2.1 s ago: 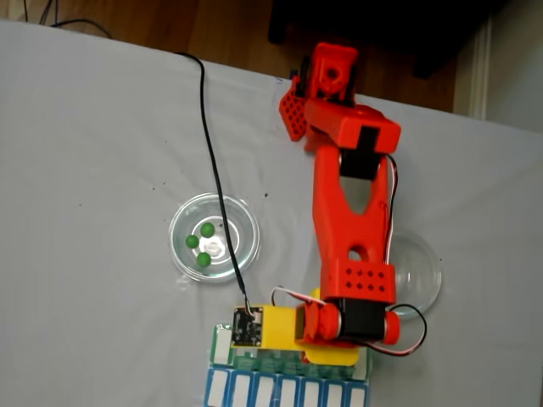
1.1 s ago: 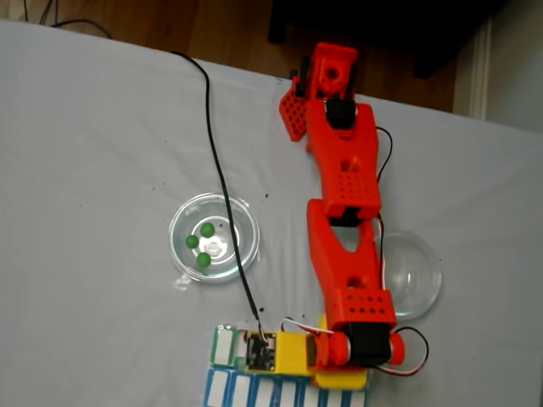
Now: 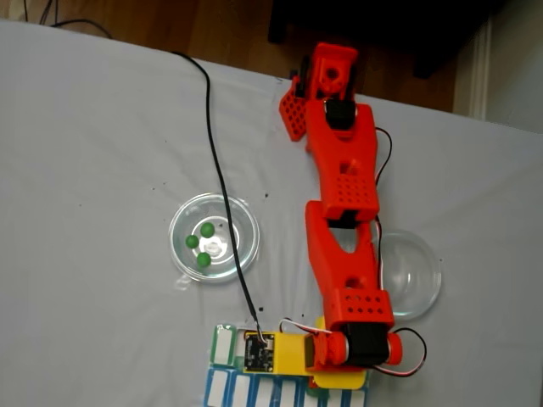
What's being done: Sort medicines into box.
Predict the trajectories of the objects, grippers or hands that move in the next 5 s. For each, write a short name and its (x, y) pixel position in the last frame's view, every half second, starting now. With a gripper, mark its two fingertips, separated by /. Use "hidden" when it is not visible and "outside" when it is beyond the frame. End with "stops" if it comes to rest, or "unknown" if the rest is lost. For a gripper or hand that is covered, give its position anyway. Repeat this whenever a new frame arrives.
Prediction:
red robot gripper: (309, 348)/(309, 368) (309, 347)/(309, 367) (304, 339)/(304, 359) (263, 305)/(261, 325) (206, 247)/(201, 266) (200, 233)/(193, 250) (205, 224)/(204, 240) (210, 219)/(213, 234) (209, 221)/(215, 236) (208, 223)/(215, 238) (209, 223)/(218, 240)

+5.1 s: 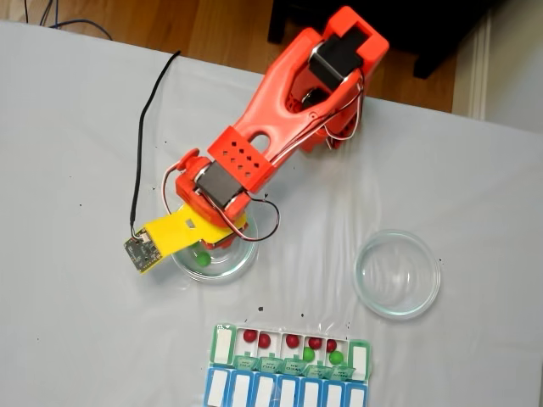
red robot gripper: (209, 223)/(218, 240) (207, 223)/(218, 242) (206, 224)/(218, 245) (206, 224)/(218, 245) (207, 224)/(218, 243) (207, 224)/(217, 241) (208, 224)/(216, 239) (208, 225)/(215, 237) (211, 224)/(217, 236) (216, 223)/(221, 235) (235, 241)/(239, 255)

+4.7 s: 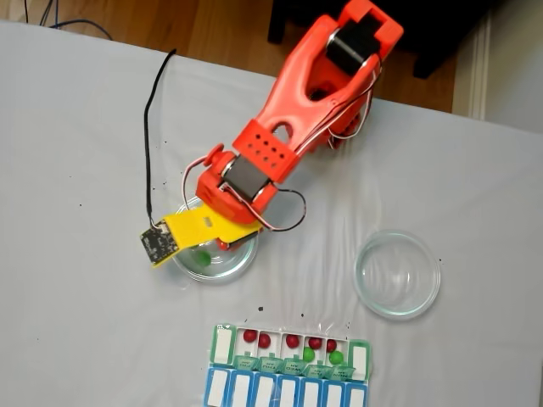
red robot gripper: (216, 227)/(222, 240) (247, 251)/(250, 265) (296, 309)/(298, 324) (292, 333)/(292, 348) (291, 344)/(291, 358) (292, 344)/(291, 360) (292, 342)/(291, 360) (272, 317)/(271, 336) (235, 260)/(233, 279) (216, 237)/(211, 255) (212, 242)/(204, 259)

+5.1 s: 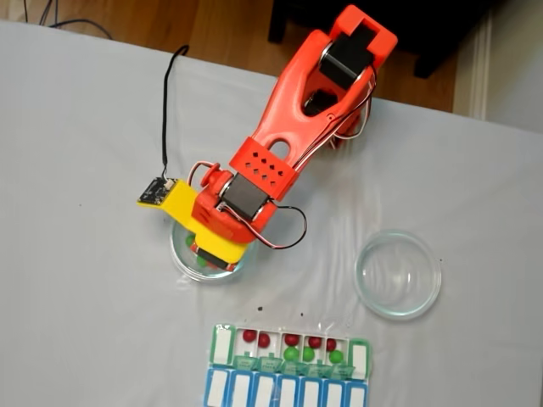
red robot gripper: (211, 244)/(204, 260) (212, 243)/(201, 271) (211, 244)/(200, 271) (210, 241)/(200, 266) (210, 241)/(199, 263) (208, 241)/(196, 264) (207, 243)/(195, 265) (209, 245)/(198, 267) (210, 245)/(201, 267) (212, 245)/(204, 265) (213, 244)/(206, 263)

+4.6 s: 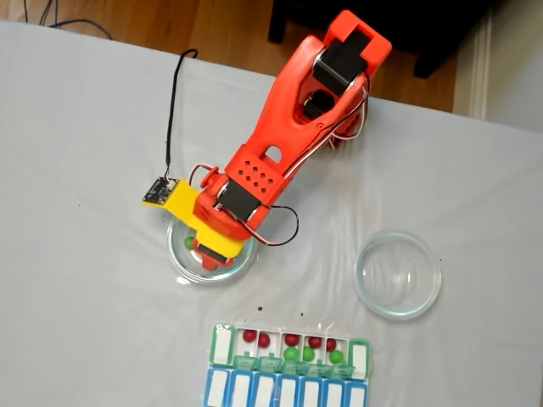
red robot gripper: (212, 245)/(204, 265) (213, 244)/(206, 263) (213, 243)/(208, 262) (215, 243)/(212, 262) stops

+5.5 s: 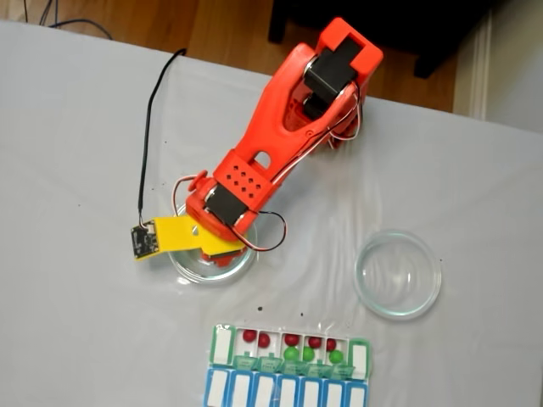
red robot gripper: (210, 242)/(216, 259) (209, 240)/(212, 256) (209, 239)/(211, 252) (209, 238)/(211, 252) (213, 252)/(214, 267) (248, 304)/(249, 319) (269, 338)/(270, 352) (267, 343)/(269, 357) (266, 348)/(267, 362) (265, 346)/(266, 362) (263, 343)/(264, 361)

